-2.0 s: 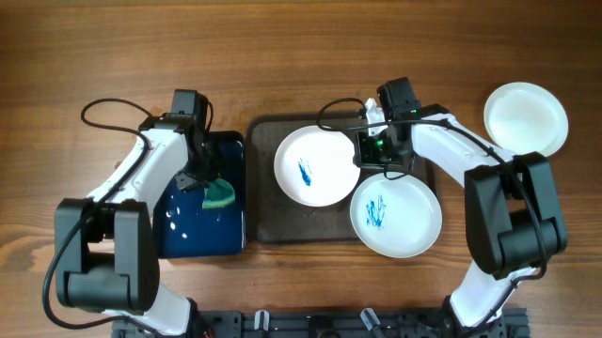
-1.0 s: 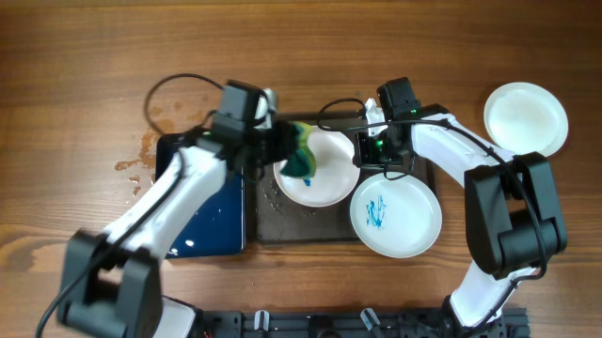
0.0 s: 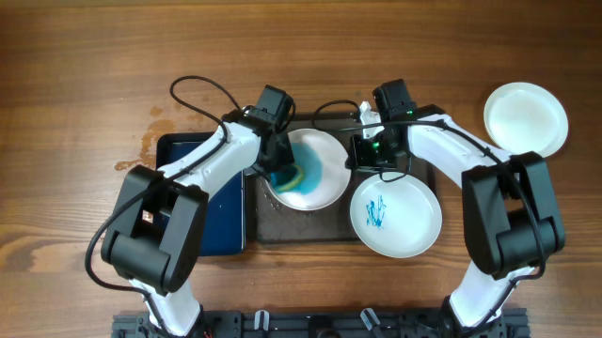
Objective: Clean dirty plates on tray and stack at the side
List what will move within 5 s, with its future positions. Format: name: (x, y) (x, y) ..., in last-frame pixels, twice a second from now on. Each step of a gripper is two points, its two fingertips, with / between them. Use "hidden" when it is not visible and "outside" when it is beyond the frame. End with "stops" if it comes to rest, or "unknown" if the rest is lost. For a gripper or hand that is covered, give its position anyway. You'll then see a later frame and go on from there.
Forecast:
green and yellow sponge: (286, 173) (279, 177) (291, 182) (290, 183) (312, 179) (322, 181) (295, 189) (278, 189) (303, 188) (313, 191) (282, 186)
white plate with one blue streak: (308, 169) (298, 170) (311, 180) (309, 182) (304, 177) (298, 178) (292, 182) (294, 181) (301, 179) (300, 179) (295, 177)
robot's left gripper: (273, 164)/(273, 164) (271, 162)/(272, 162) (290, 170)/(290, 170) (290, 170)/(290, 170) (305, 166)/(305, 166) (326, 172)/(326, 172) (279, 179)/(279, 179) (257, 178)/(257, 178) (317, 181)/(318, 181) (314, 180)/(314, 180) (266, 173)/(267, 173)
robot's right gripper: (349, 166)/(350, 166) (354, 161)/(354, 161) (346, 158)/(367, 159) (341, 173)/(349, 173) (345, 173)/(345, 173) (340, 173)/(340, 173) (332, 176)/(332, 176) (332, 175)/(332, 175) (341, 173)/(341, 173) (340, 173)/(341, 173) (336, 175)/(336, 175)

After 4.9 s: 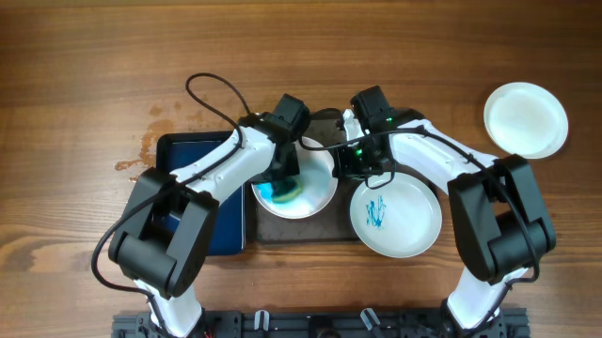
green and yellow sponge: (284, 187) (276, 182) hidden (198, 175) (172, 177) (223, 169) (273, 161) (312, 154) (307, 154) (301, 157) hidden
white plate with one blue streak: (294, 177) (295, 177) (297, 179) (293, 172) (294, 163) (297, 161) stops
robot's left gripper: (273, 174)/(273, 174) (263, 170)/(263, 170) (263, 146)/(263, 146) (172, 155)/(172, 155) (146, 159)/(146, 159) (147, 158)/(147, 158) (224, 131)/(224, 131) (320, 148)/(320, 148) (307, 139)/(307, 139) (296, 137)/(296, 137) (273, 142)/(273, 142)
robot's right gripper: (336, 175)/(336, 175) (336, 175)/(336, 175) (337, 175)/(337, 175) (333, 161)/(333, 161) (338, 151)/(338, 151) (350, 141)/(350, 141) (348, 138)/(348, 138) (342, 141)/(342, 141) stops

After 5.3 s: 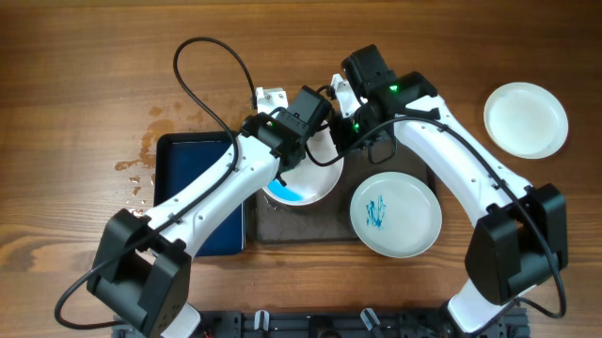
green and yellow sponge: hidden hidden hidden (189, 167) (186, 157) (147, 157) (122, 162) (103, 168) stops
white plate with one blue streak: (299, 159) (299, 158) (308, 150) (312, 141) (280, 143) (242, 154) (227, 159) (222, 163) (209, 158) (202, 159) (190, 162)
robot's left gripper: (268, 141)/(268, 141) (251, 132)/(251, 132) (184, 151)/(184, 151) (169, 153)/(170, 153) (169, 137)/(169, 137) (121, 145)/(121, 144) (90, 150)/(90, 150) (73, 159)/(73, 159) stops
robot's right gripper: (339, 143)/(339, 143) (339, 142)/(339, 142) (349, 132)/(350, 132) (363, 122)/(363, 122) (319, 126)/(319, 126) (277, 122)/(277, 121) (262, 134)/(263, 133) (246, 134)/(247, 133) (211, 138)/(211, 138) (201, 140)/(201, 140) (188, 141)/(188, 141)

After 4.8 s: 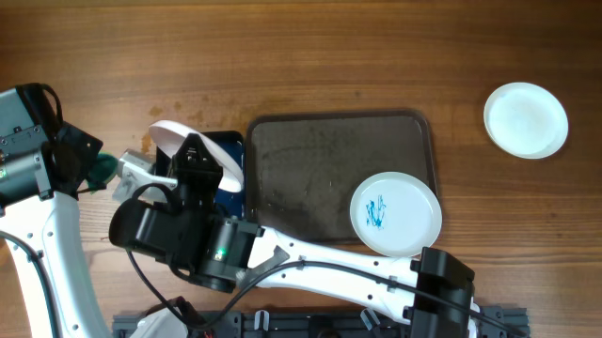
green and yellow sponge: (102, 168) (102, 168) (104, 168) (108, 168) (112, 167) (123, 163) (213, 152) (226, 154) (222, 155) (214, 155) (198, 153)
white plate with one blue streak: (196, 156) (182, 172) (205, 148) (226, 136) (250, 119) (296, 76) (506, 50) (512, 105) (523, 114) (528, 129) (530, 130)
robot's left gripper: (73, 158)/(73, 158) (74, 158)/(74, 158) (76, 158)/(76, 158) (79, 157)/(79, 157) (80, 158)/(80, 158) (102, 150)/(102, 150) (196, 134)/(196, 134) (215, 135)/(216, 135) (210, 136)/(210, 136) (206, 135)/(207, 135) (175, 136)/(175, 136)
robot's right gripper: (193, 136)/(193, 136) (180, 147)/(180, 146) (203, 124)/(203, 124) (201, 125)/(201, 124) (231, 128)/(231, 128) (353, 51)/(354, 51) (556, 72)/(556, 72) (534, 140)/(534, 140) (537, 145)/(545, 163) (555, 111)/(560, 118) (448, 144)/(456, 148)

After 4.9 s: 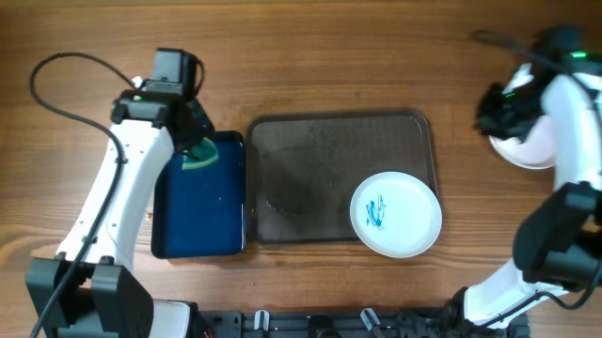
green and yellow sponge: (199, 153) (190, 150) (187, 149) (188, 148) (194, 160) (201, 173) (214, 188) (223, 189) (228, 164) (330, 171) (335, 176)
white plate with blue scribbles: (395, 214) (395, 214) (395, 214) (395, 214) (386, 197) (375, 178) (357, 167) (347, 171) (343, 172) (342, 175) (332, 194)
robot's left gripper: (186, 134)/(186, 134) (172, 133)/(173, 132) (172, 131)/(172, 131) (175, 131)/(175, 131) (175, 131)/(175, 131) (186, 146)/(186, 146) (205, 183)/(205, 183) (216, 180)/(217, 180) (219, 158)/(219, 158) (327, 162)/(327, 162) (332, 168)/(332, 168)
robot's right gripper: (473, 129)/(479, 132) (440, 169)/(461, 181) (426, 239)/(446, 254) (420, 227)/(437, 242) (423, 226)/(424, 227) (412, 191)/(412, 191) (398, 176)/(398, 176) (386, 174)/(386, 174) (383, 172)/(383, 172) (381, 174)/(382, 174) (375, 185)/(375, 185)

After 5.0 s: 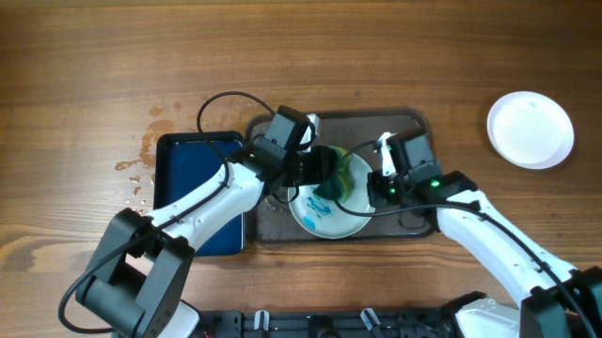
green and yellow sponge: (335, 176) (330, 182) (328, 187) (319, 186) (354, 193) (321, 175) (302, 182) (320, 189) (318, 189) (285, 179) (252, 168)
white plate with blue scribbles: (332, 194) (335, 186) (335, 182) (332, 183) (330, 183) (330, 183) (325, 186) (329, 185) (329, 185) (323, 181) (315, 172)
robot's left gripper: (332, 168)/(332, 168) (327, 170)/(327, 170) (335, 183)/(336, 183) (294, 177)/(294, 177) (359, 182)/(359, 182) (312, 170)/(313, 170) (296, 176)/(296, 176) (339, 192)/(339, 193) (301, 169)/(301, 169) (281, 153)/(281, 153) (208, 145)/(208, 145)
robot's right gripper: (375, 185)/(375, 185) (376, 187)/(377, 187) (375, 185)/(375, 185) (369, 188)/(369, 188) (372, 188)/(372, 188) (372, 188)/(372, 188) (368, 190)/(369, 190) (372, 190)/(372, 190) (372, 188)/(372, 188) (371, 189)/(372, 189) (370, 148)/(371, 148)

